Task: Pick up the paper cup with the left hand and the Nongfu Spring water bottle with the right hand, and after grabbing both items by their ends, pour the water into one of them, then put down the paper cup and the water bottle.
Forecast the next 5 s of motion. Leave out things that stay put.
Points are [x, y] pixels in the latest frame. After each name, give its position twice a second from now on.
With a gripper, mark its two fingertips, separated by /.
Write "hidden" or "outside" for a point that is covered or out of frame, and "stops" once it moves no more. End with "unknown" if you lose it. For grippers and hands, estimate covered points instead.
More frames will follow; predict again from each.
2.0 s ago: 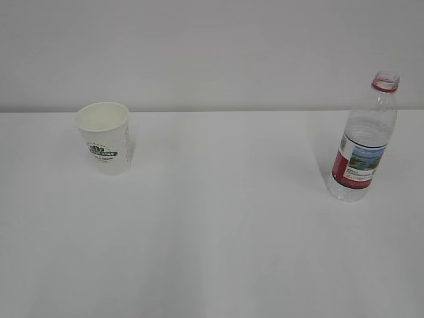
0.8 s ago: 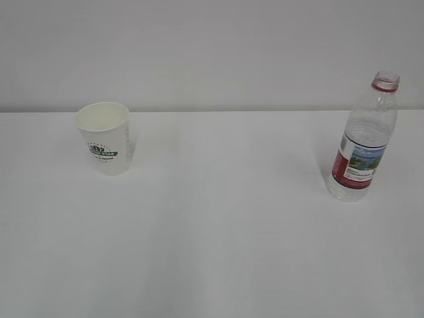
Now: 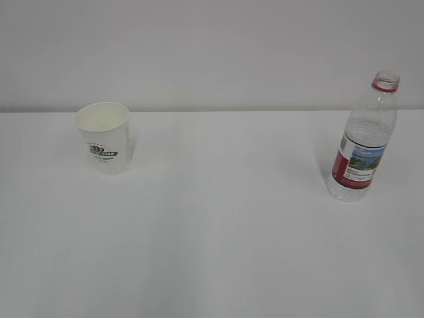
robot's left gripper: outside outside outside outside outside outside outside outside outside outside/[12, 151] [7, 192]/[39, 198]
robot's right gripper: outside outside outside outside outside outside outside outside [417, 143]/outside [397, 161]/outside [380, 193]/[411, 185]

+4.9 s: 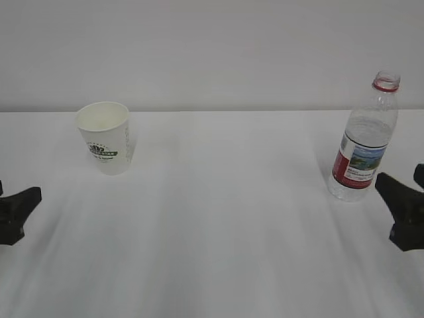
robot's left gripper: [3, 188]/[35, 193] [10, 191]/[41, 197] [10, 191]/[41, 197] [7, 191]/[45, 198] [13, 181]/[51, 190] [15, 172]/[53, 181] [16, 172]/[53, 181] [16, 172]/[53, 181] stops
robot's right gripper: [382, 182]/[414, 174] [375, 207]/[406, 197] [375, 208]/[406, 195] [369, 209]/[405, 199] [371, 187]/[416, 179] [356, 176]/[398, 168] [344, 172]/[383, 166] [341, 169]/[379, 165] [336, 161]/[372, 157] [337, 156]/[368, 152] [338, 156]/[368, 152]

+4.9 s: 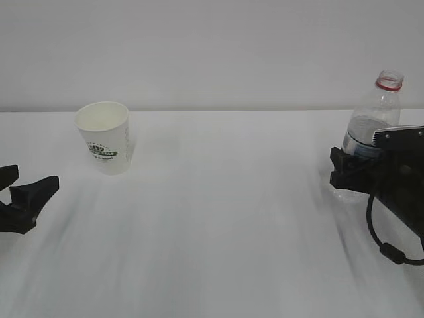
white paper cup: [107, 138] [107, 138] [107, 138] [107, 138] [107, 138] [107, 136] [108, 133] [109, 130] [111, 129] [113, 128] [115, 127]
clear water bottle with red label: [366, 140] [367, 133] [369, 118] [370, 102] [369, 102] [369, 103] [368, 105] [367, 106] [365, 107] [364, 108] [362, 109]
robot's left gripper: [19, 173]/[53, 181] [19, 173]/[53, 181] [20, 174]/[55, 184] [39, 169]/[74, 179] [54, 157]/[86, 168] [70, 153]/[99, 163] [90, 143]/[119, 153] [94, 139]/[122, 147] [97, 148]/[124, 156] [107, 141]/[134, 150] [108, 136]/[135, 144]
robot's right gripper: [338, 156]/[368, 152] [340, 151]/[368, 147] [336, 128]/[364, 122] [335, 123]/[364, 117] [335, 124]/[363, 117] [335, 126]/[363, 119] [334, 128]/[362, 121] [334, 128]/[362, 121] [332, 129]/[361, 121] [330, 131]/[357, 124] [327, 132]/[355, 124]

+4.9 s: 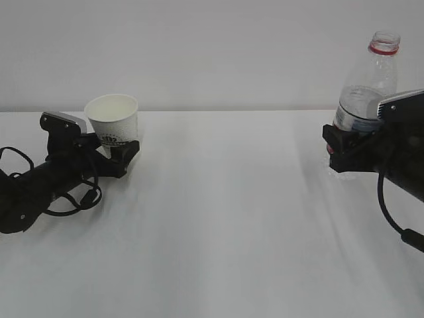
white paper cup: [115, 127] [115, 127] [115, 128] [115, 129] [117, 129] [126, 126] [155, 140] [220, 182] [248, 194] [252, 189] [253, 186]
clear water bottle with red label: [362, 109] [361, 109] [362, 107] [363, 104] [366, 95] [373, 74] [373, 69] [371, 71] [369, 73] [368, 72] [364, 69]
robot's left gripper: [107, 136]/[134, 144] [110, 136]/[135, 143] [115, 138]/[137, 145] [111, 141]/[133, 149] [118, 143]/[138, 156] [135, 136]/[150, 156] [156, 146]/[164, 176] [232, 194]/[236, 242] [256, 214]/[264, 268] [246, 207]/[260, 249] [249, 196]/[264, 236]
robot's right gripper: [328, 132]/[356, 124] [327, 132]/[355, 125] [327, 137]/[354, 129] [325, 137]/[352, 129] [330, 119]/[358, 109] [330, 106]/[359, 93] [327, 103]/[355, 86] [321, 112]/[347, 91] [319, 118]/[343, 97] [317, 116]/[342, 95] [317, 107]/[341, 86]

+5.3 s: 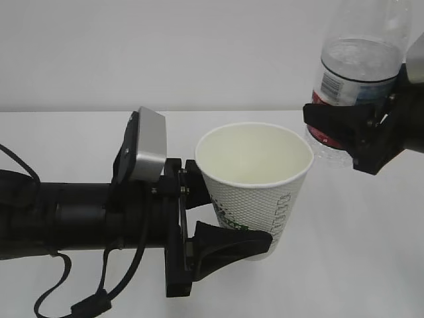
white paper cup: [253, 184] [256, 190] [257, 194] [258, 196] [258, 197] [259, 199] [259, 202] [257, 192] stops
clear water bottle with red label: [358, 68] [345, 68] [338, 69] [337, 70] [338, 72] [335, 71] [333, 73] [333, 71] [335, 68] [337, 66] [339, 67]
robot's left gripper: [250, 195]/[265, 237] [255, 202]/[267, 248] [257, 204]/[268, 251] [257, 205]/[268, 253] [256, 206]/[267, 253] [257, 207]/[268, 255] [259, 212]/[268, 263] [258, 202]/[269, 250] stops
robot's right gripper: [308, 113]/[331, 90] [299, 113]/[322, 84] [302, 117]/[323, 82] [303, 118]/[323, 83] [307, 121]/[327, 86] [306, 121]/[326, 84] [308, 122]/[324, 82] [314, 107]/[330, 65] [317, 93]/[333, 49] [322, 84]/[339, 40] [328, 79]/[343, 34]

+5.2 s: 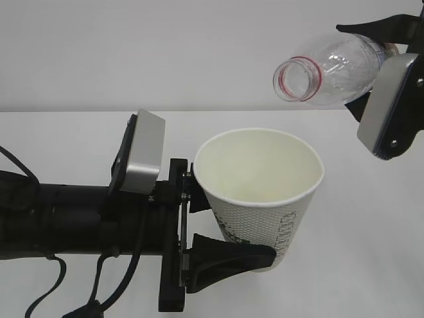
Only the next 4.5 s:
clear water bottle with red label: [339, 69] [341, 61] [344, 53] [345, 51] stops
robot's right gripper: [328, 79]/[343, 33] [331, 67]/[347, 21] [336, 55]/[352, 9] [336, 47]/outside stops

